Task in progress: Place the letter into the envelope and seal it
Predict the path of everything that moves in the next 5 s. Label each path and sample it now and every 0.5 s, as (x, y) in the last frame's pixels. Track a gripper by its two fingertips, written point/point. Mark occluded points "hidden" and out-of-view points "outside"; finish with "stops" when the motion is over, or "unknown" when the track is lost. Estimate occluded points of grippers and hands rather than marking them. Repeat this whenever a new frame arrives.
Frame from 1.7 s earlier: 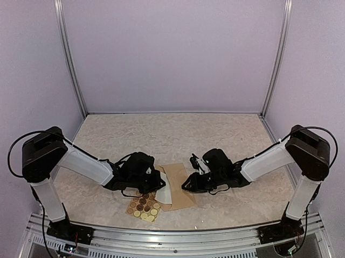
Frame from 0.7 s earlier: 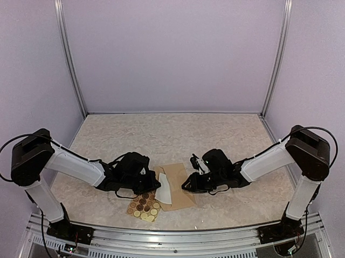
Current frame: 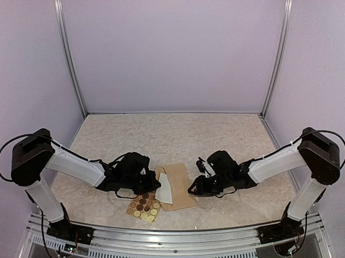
robot's left gripper: (160, 185)/(160, 185) (161, 184)/(161, 184) (163, 186)/(164, 186) (158, 184)/(166, 182) (158, 183)/(164, 182) (160, 185)/(162, 185) (162, 185)/(162, 185) (164, 186)/(165, 186) (161, 184)/(166, 184) (135, 170)/(142, 168) (141, 181)/(145, 180)
robot's right gripper: (188, 192)/(194, 192) (185, 194)/(189, 195) (184, 194)/(188, 195) (188, 191)/(194, 192) (186, 191)/(192, 192) (183, 191)/(188, 192) (183, 191)/(188, 192) (182, 191)/(187, 192) (184, 190)/(189, 191) (181, 183)/(186, 184) (179, 189)/(183, 189)

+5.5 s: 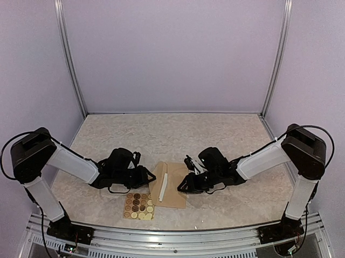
robot's left gripper: (150, 180)/(155, 178) (159, 183)/(165, 180) (165, 185)/(173, 182) (164, 184)/(172, 180) (141, 176)/(150, 173) (137, 197)/(140, 197) (135, 200)/(138, 199) stops
robot's right gripper: (178, 189)/(182, 190) (177, 189)/(181, 190) (177, 189)/(181, 190) (177, 183)/(181, 183) (156, 180)/(162, 178) (145, 200)/(150, 198) (142, 204)/(146, 202) (140, 207)/(143, 206) (141, 208)/(142, 207) stops

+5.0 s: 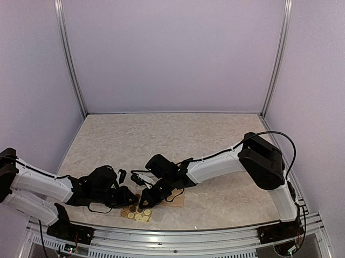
round brown seal sticker: (140, 210) (141, 205) (144, 192) (171, 179) (174, 175) (173, 173) (172, 173) (171, 175) (170, 178) (169, 181) (171, 182)
robot's left gripper: (135, 200)/(138, 199) (135, 200)/(138, 199) (132, 192)/(138, 190) (149, 178)/(154, 177) (165, 178)/(166, 177) (160, 179)/(169, 177) (154, 176)/(160, 175) (162, 179)/(162, 179) (164, 183)/(164, 183) stops
robot's right gripper: (140, 208)/(140, 207) (139, 208)/(139, 208) (147, 190)/(147, 190) (174, 176)/(174, 176) (178, 170)/(178, 170) (175, 170)/(176, 170) (175, 170)/(175, 170) (174, 172)/(174, 172) (171, 172)/(171, 172) (171, 178)/(172, 178) (174, 180)/(175, 180)

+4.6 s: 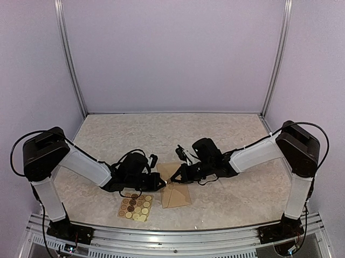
robot's left gripper: (165, 184)/(165, 184) (165, 184)/(165, 184) (165, 184)/(165, 184) (167, 182)/(167, 182) (170, 179)/(170, 179) (171, 179)/(171, 179) (172, 181)/(172, 181) (172, 182)/(172, 182) (172, 182)/(172, 182) (173, 183)/(173, 183) (171, 178)/(171, 178)
robot's right gripper: (172, 179)/(172, 179) (175, 180)/(175, 180) (175, 181)/(175, 181) (175, 181)/(175, 181) (174, 181)/(175, 181) (174, 181)/(175, 181) (174, 181)/(174, 181) (174, 181)/(175, 181) (176, 181)/(176, 181) (177, 181)/(177, 181) (178, 174)/(179, 174)

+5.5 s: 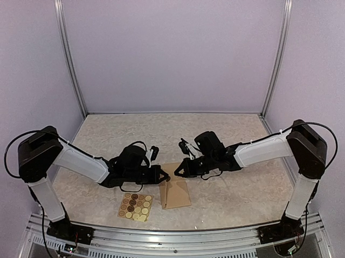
round brown seal sticker: (168, 179) (171, 180) (173, 182) stops
robot's left gripper: (168, 176)/(168, 176) (164, 178)/(164, 178) (167, 184)/(167, 184) stops
robot's right gripper: (175, 173)/(175, 173) (175, 174)/(175, 174) (173, 173)/(173, 173) (171, 179)/(171, 179) (172, 184)/(172, 184) (174, 183)/(174, 183) (177, 182)/(178, 182) (177, 179)/(177, 179) (172, 183)/(172, 183) (172, 185)/(173, 185) (177, 184)/(177, 184)

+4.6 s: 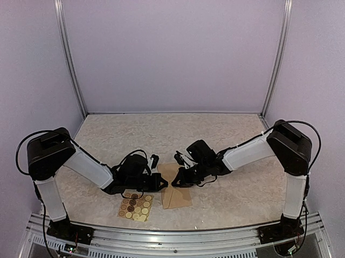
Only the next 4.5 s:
robot's left gripper: (167, 184)/(167, 184) (167, 184)/(167, 184) (167, 184)/(167, 184) (167, 184)/(167, 184) (167, 184)/(167, 184) (167, 184)/(167, 184) (164, 183)/(165, 183) (127, 137)/(142, 134) (67, 140)/(83, 132) (66, 144)/(84, 139)
robot's right gripper: (174, 184)/(174, 184) (179, 184)/(179, 184) (174, 179)/(174, 179) (172, 182)/(172, 182) (173, 180)/(173, 180) (176, 180)/(177, 180) (183, 179)/(184, 179) (193, 148)/(208, 147) (253, 131)/(270, 134) (258, 136)/(276, 136)

